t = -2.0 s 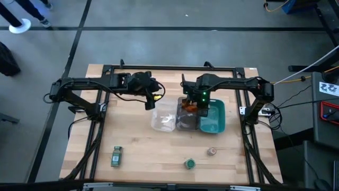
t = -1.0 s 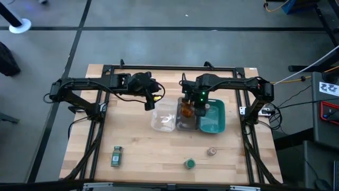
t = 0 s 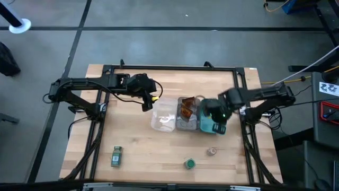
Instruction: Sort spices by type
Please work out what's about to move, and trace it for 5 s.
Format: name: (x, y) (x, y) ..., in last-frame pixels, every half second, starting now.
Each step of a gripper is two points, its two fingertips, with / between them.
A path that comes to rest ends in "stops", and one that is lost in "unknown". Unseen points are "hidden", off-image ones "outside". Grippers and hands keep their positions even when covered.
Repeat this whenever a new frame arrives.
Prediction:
robot's left gripper: (156, 91)/(157, 96) (156, 91)/(157, 96) (155, 92)/(156, 97) (155, 92)/(155, 97) (155, 92)/(155, 97) (155, 92)/(155, 97) (145, 98)/(146, 103) (137, 103)/(138, 107) (136, 107)/(138, 112) (136, 111)/(137, 116) (136, 112)/(138, 117)
robot's right gripper: (218, 123)/(218, 121) (215, 144)/(217, 141) (213, 154)/(216, 145) (211, 153)/(214, 144) (211, 155)/(214, 147) (212, 156)/(214, 150) (215, 158)/(217, 152) (215, 144)/(216, 137) (208, 127)/(207, 120) (213, 120)/(213, 114) (212, 120)/(212, 114)

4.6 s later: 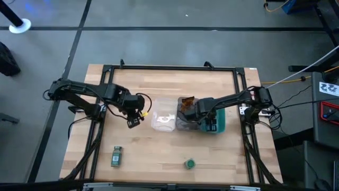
robot's left gripper: (136, 112)/(137, 117) (136, 112)/(138, 117) (136, 112)/(138, 117) (130, 116)/(133, 120) (119, 134)/(124, 138) (114, 146)/(119, 150) (113, 151)/(120, 155) (113, 157)/(121, 160) (112, 157)/(120, 160) (113, 156)/(120, 160) (117, 159)/(124, 163)

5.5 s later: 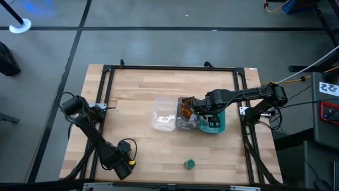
green-capped spice jar: hidden hidden hidden hidden hidden (152, 136) (160, 131) (166, 127) (168, 127) (169, 127) (169, 124)
robot's left gripper: (120, 156)/(127, 161) (123, 154)/(130, 157) (126, 152)/(133, 156) (127, 151)/(134, 156) (137, 145)/(141, 150) (150, 136)/(154, 142) (162, 126)/(165, 133) (165, 124)/(168, 132) (167, 125)/(169, 132) (167, 124)/(170, 132) (167, 120)/(170, 128)
robot's right gripper: (212, 117)/(211, 107) (212, 117)/(211, 108) (212, 118)/(211, 108) (213, 117)/(211, 108) (205, 118)/(203, 108) (186, 126)/(182, 116) (177, 129)/(173, 118) (173, 129)/(169, 119) (173, 130)/(169, 120) (173, 130)/(169, 123) (171, 127)/(169, 119)

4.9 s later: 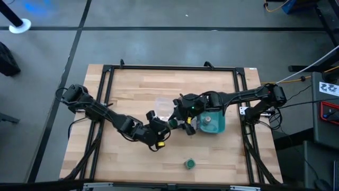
green-capped spice jar: (169, 126) (170, 117) (168, 110) stops
robot's left gripper: (167, 122)/(170, 130) (165, 117)/(168, 125) (157, 112)/(160, 120) (153, 111)/(157, 119) (153, 111)/(157, 118) (154, 111)/(157, 118) (152, 108)/(155, 116) (151, 104)/(153, 114) (153, 105)/(155, 114) stops
robot's right gripper: (172, 128)/(169, 120) (171, 119)/(169, 111) (171, 114)/(170, 106) (170, 114)/(169, 106) (170, 115)/(169, 107) (170, 114)/(169, 106) (177, 113)/(176, 104) (188, 149)/(185, 140) (193, 166)/(190, 156) stops

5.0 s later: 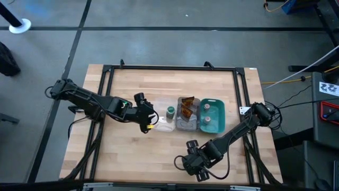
robot's left gripper: (153, 105)/(155, 114) (153, 105)/(155, 114) (153, 105)/(155, 114) (153, 105)/(155, 114) (153, 105)/(155, 114) (153, 105)/(155, 114) (153, 105)/(155, 114) (153, 105)/(155, 114) (139, 95)/(142, 105) (136, 102)/(138, 112) (140, 106)/(141, 115)
robot's right gripper: (192, 168)/(189, 158) (190, 167)/(188, 157) (190, 168)/(188, 158) (191, 169)/(189, 159) (192, 169)/(190, 159) (191, 167)/(189, 158) (191, 166)/(189, 158) (188, 164)/(186, 155) (185, 158)/(182, 151) (182, 154)/(179, 147) (175, 141)/(172, 133)

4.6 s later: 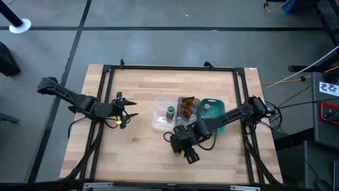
robot's left gripper: (137, 104)/(138, 113) (140, 106)/(141, 115) (139, 107)/(141, 116) (139, 103)/(141, 112) (139, 103)/(141, 111) (139, 103)/(141, 111) (139, 103)/(141, 112) (138, 105)/(140, 113) (136, 105)/(138, 113) (135, 101)/(138, 108) (135, 98)/(137, 105)
robot's right gripper: (181, 153)/(178, 146) (174, 137)/(171, 129) (169, 116)/(167, 108) (166, 115)/(163, 107) (166, 118)/(163, 111) (165, 118)/(162, 110) (166, 112)/(163, 102) (169, 106)/(166, 95) (191, 103)/(190, 90) (206, 110)/(205, 98) (217, 110)/(218, 99)

